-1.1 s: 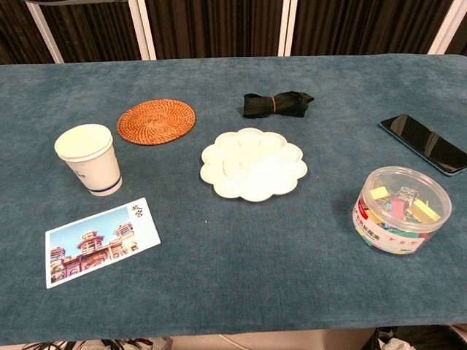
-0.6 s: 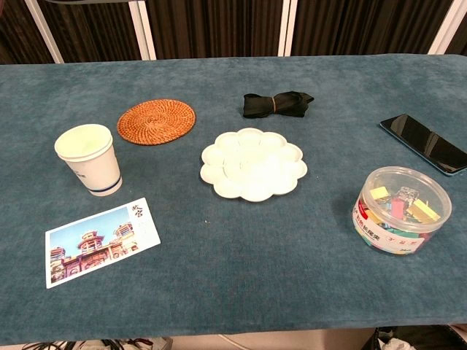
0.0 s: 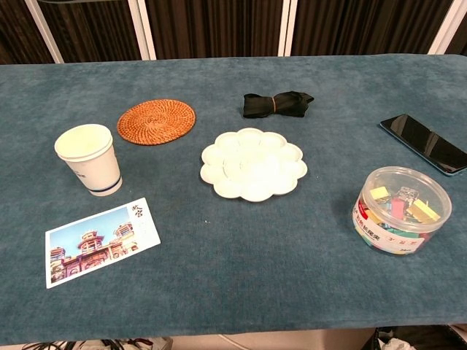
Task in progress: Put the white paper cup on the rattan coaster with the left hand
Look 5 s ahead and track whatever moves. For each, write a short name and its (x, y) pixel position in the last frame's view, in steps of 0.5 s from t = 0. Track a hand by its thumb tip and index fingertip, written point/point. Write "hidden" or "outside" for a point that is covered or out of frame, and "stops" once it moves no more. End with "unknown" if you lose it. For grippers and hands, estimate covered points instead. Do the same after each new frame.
white paper cup: (90, 159) (90, 159) (90, 159) (90, 159) (90, 159) (90, 159) (90, 159) (90, 159) (88, 153) (85, 143) (95, 100)
left robot hand: outside outside (2, 71)/(20, 47) (10, 104)/(28, 66) (24, 158)/(42, 99) (50, 176)/(70, 113) (66, 180)/(90, 120) (77, 181)/(98, 126) (80, 168)/(99, 120) (76, 147)/(99, 108) (87, 101)/(109, 62)

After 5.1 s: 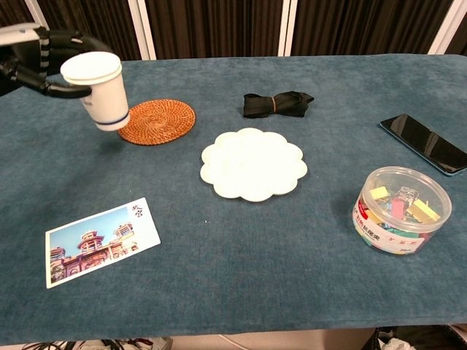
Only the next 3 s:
white paper cup: (98, 90) (126, 69) (142, 88) (148, 99) stops
left robot hand: (90, 91)/(112, 51) (123, 66)/(136, 35) (141, 85)/(152, 58) (151, 108)/(157, 68) (138, 115)/(147, 65) (74, 100)/(100, 36) outside

